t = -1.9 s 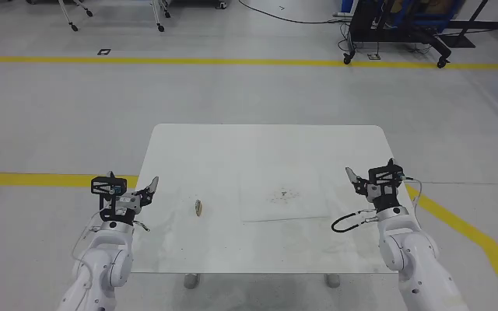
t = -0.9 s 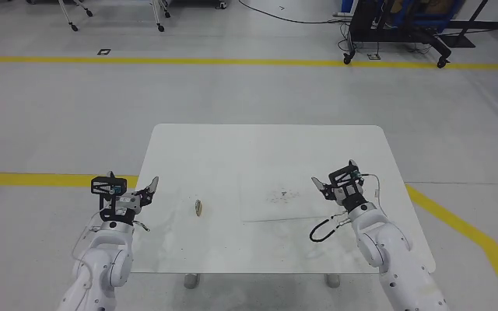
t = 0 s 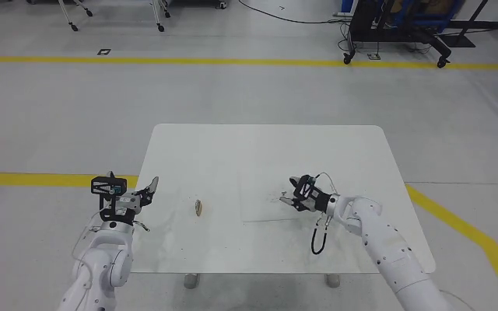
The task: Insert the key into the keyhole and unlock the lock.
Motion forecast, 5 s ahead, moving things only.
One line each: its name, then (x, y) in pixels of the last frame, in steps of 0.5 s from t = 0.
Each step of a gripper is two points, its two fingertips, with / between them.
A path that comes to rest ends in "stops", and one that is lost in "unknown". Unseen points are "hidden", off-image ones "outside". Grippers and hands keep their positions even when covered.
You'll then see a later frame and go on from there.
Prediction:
small silver key: (284, 194) (284, 194) (285, 192) (286, 191) (286, 192) (286, 192) (286, 192) (286, 192) (286, 192) (291, 179) (290, 171)
robot's left gripper: (114, 173)/(164, 179) (114, 173)/(164, 179) (114, 173)/(164, 179) (114, 173)/(164, 179) (117, 173)/(166, 180) (217, 164)/(250, 195) (237, 172)/(262, 205) (240, 178)/(262, 211) (225, 144)/(258, 177) (202, 137)/(242, 169) (192, 150)/(228, 158)
robot's right gripper: (280, 202)/(291, 179) (279, 204)/(287, 183) (281, 193)/(281, 193) (284, 189)/(284, 188) (285, 191)/(285, 191) (285, 191)/(285, 191) (285, 191)/(285, 191) (285, 191)/(285, 191) (285, 191)/(285, 191) (295, 167)/(296, 166) (289, 168)/(289, 168)

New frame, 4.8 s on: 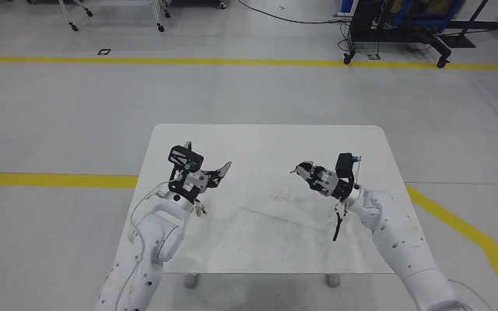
small silver key: (294, 171) (284, 172) (274, 173) (265, 175) (259, 177) (257, 177) (258, 177) (258, 177) (259, 183) (263, 194) (263, 196)
robot's left gripper: (191, 143)/(236, 166) (229, 168)/(238, 165) (245, 176)/(261, 183) (251, 175)/(263, 178) (255, 174)/(263, 176) (258, 175)/(260, 175) (258, 175)/(258, 175) (254, 171)/(254, 171) (263, 188)/(263, 188) (263, 193)/(264, 194) (264, 195)/(265, 195)
robot's right gripper: (295, 168)/(295, 167) (285, 159)/(285, 159) (279, 161)/(279, 161) (265, 172)/(265, 172) (258, 174)/(258, 174) (259, 172)/(259, 172) (260, 172)/(259, 172) (272, 174)/(258, 175) (272, 190)/(268, 180) (266, 197)/(265, 193) (266, 199)/(264, 196)

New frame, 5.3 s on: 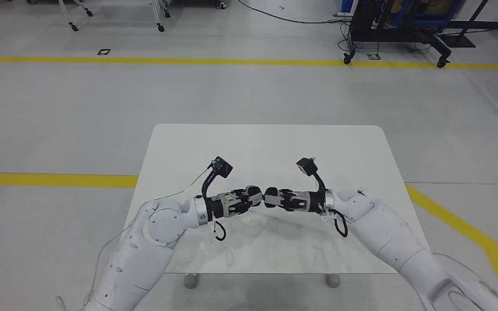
small silver key: (262, 197) (269, 190) (276, 185) (279, 183) (279, 183) (279, 183) (279, 183) (278, 182) (271, 172) (258, 153) (251, 159)
brass padlock: hidden hidden hidden (198, 208) (199, 208) (202, 203) (206, 195) (220, 184) (239, 179) (253, 184) (247, 182)
robot's left gripper: (265, 196)/(265, 197) (259, 187)/(263, 192) (243, 178)/(262, 195) (181, 178)/(219, 200) (184, 198)/(215, 211) (200, 205)/(201, 205) (203, 199)/(203, 200) (225, 172)/(226, 172) (233, 172)/(233, 172) (252, 181)/(252, 181) (245, 175)/(245, 175)
robot's right gripper: (264, 199)/(263, 197) (266, 197)/(266, 197) (281, 184)/(280, 183) (281, 184)/(280, 183) (281, 184)/(280, 183) (281, 184)/(280, 183) (281, 184)/(280, 183) (281, 184)/(280, 183) (269, 175)/(269, 174) (260, 151)/(260, 151) (250, 162)/(250, 162)

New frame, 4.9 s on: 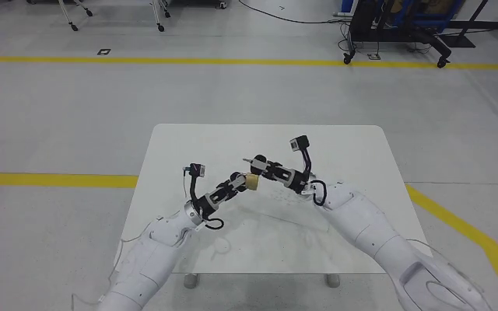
small silver key: (249, 161) (257, 153) (271, 155) (277, 156) (277, 157) (273, 166) (273, 167) (273, 166) (270, 164) (266, 162) (266, 162)
brass padlock: (248, 181) (241, 184) (252, 168) (259, 160) (262, 158) (261, 158) (263, 159) (265, 161) (263, 158) (260, 155) (260, 155)
robot's left gripper: (246, 176)/(246, 176) (245, 174)/(245, 174) (253, 161)/(253, 161) (259, 153)/(259, 153) (265, 150)/(265, 149) (262, 149)/(262, 149) (265, 153)/(265, 153) (267, 155)/(267, 155) (265, 153)/(265, 153) (260, 146)/(260, 146) (262, 146)/(262, 146)
robot's right gripper: (251, 161)/(251, 161) (259, 155)/(259, 155) (269, 155)/(269, 155) (279, 157)/(279, 157) (279, 158)/(278, 158) (274, 170)/(274, 170) (275, 167)/(274, 167) (276, 167)/(276, 168) (273, 162)/(274, 170) (275, 158)/(278, 180) (271, 161)/(270, 171)

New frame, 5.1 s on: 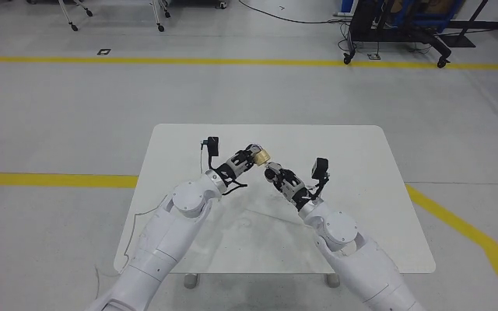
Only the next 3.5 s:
small silver key: (266, 162) (266, 162) (268, 164) (267, 167) (270, 186) (273, 201) stops
brass padlock: (260, 155) (261, 155) (263, 155) (263, 157) (267, 175) (271, 191) stops
robot's left gripper: (262, 146)/(262, 146) (263, 146)/(263, 146) (267, 145)/(267, 145) (265, 143)/(265, 143) (275, 162)/(275, 162) (271, 182)/(271, 182) (259, 188)/(280, 178) (249, 146)/(271, 149)
robot's right gripper: (269, 162)/(268, 166) (267, 164)/(266, 164) (268, 165)/(268, 166) (278, 154)/(265, 171) (328, 143)/(312, 166) stops

